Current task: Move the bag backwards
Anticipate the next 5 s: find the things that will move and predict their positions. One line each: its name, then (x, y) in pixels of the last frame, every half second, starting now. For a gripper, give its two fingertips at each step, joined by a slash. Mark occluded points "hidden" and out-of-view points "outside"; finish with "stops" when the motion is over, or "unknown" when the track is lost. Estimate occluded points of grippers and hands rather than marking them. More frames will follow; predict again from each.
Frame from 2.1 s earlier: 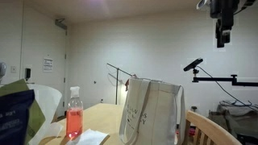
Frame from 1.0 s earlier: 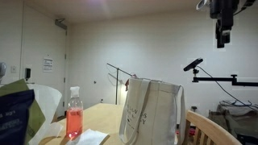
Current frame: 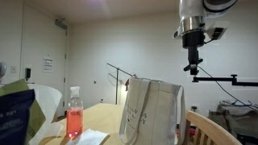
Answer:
gripper: (193, 74)/(193, 75) (193, 75)/(193, 75) (193, 78)/(195, 83) (185, 86)/(186, 94) (185, 87)/(186, 95) (185, 88)/(187, 98) (179, 87)/(180, 97) (176, 86)/(176, 97) (178, 84)/(178, 96) (181, 75)/(181, 87) (182, 66)/(181, 78)

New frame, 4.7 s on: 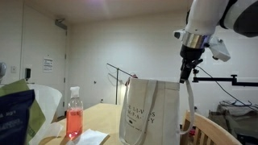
gripper: (182, 70)/(181, 82) (183, 62)/(180, 73) (183, 52)/(177, 62) (187, 43)/(179, 53) (189, 38)/(181, 48) (189, 38)/(181, 48) (189, 35)/(181, 45) (189, 26)/(181, 38) (185, 25)/(178, 38) (182, 28)/(176, 41) (180, 32)/(176, 40)

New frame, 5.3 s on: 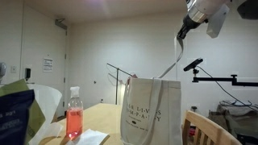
cream canvas tote bag: (152, 111) (152, 111) (150, 110) (145, 112) (143, 113) (148, 111) (152, 110) stops
gripper: (179, 34)/(177, 38) (178, 33)/(178, 33) (173, 21)/(173, 21) (164, 15)/(164, 15) (161, 20)/(161, 20) (169, 27)/(169, 27) (172, 31)/(172, 31) (171, 31)/(171, 31) (168, 37)/(168, 37) (162, 44)/(162, 45) (155, 40)/(155, 41)

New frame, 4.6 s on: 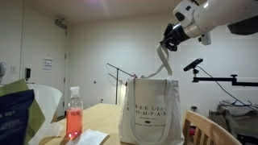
gripper: (161, 44)/(161, 44) (154, 40)/(154, 40) (148, 42)/(149, 43) (147, 51)/(147, 51) (150, 60)/(151, 60) (150, 60)/(150, 60) (148, 65)/(149, 66) (151, 86)/(151, 86) (155, 104)/(155, 105) (153, 108)/(162, 114) (152, 105)/(168, 112)

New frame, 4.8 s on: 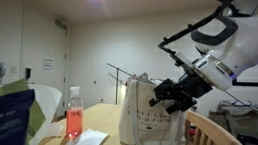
gripper: (152, 106)/(167, 113) (152, 99)/(167, 101) (150, 79)/(164, 82) (153, 81)/(166, 86) (161, 92)/(174, 99) (167, 109)/(181, 115) (167, 115)/(182, 120) (168, 116)/(182, 121) (179, 127)/(192, 128) (190, 136)/(200, 133) (190, 133)/(199, 127)

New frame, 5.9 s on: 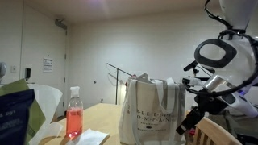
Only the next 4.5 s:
gripper: (180, 133)/(186, 125) (171, 137)/(178, 128) (168, 143)/(176, 135) outside/(172, 139) outside/(172, 139) outside/(175, 140) outside/(175, 140) outside/(171, 133) outside/(163, 127) outside/(157, 130)

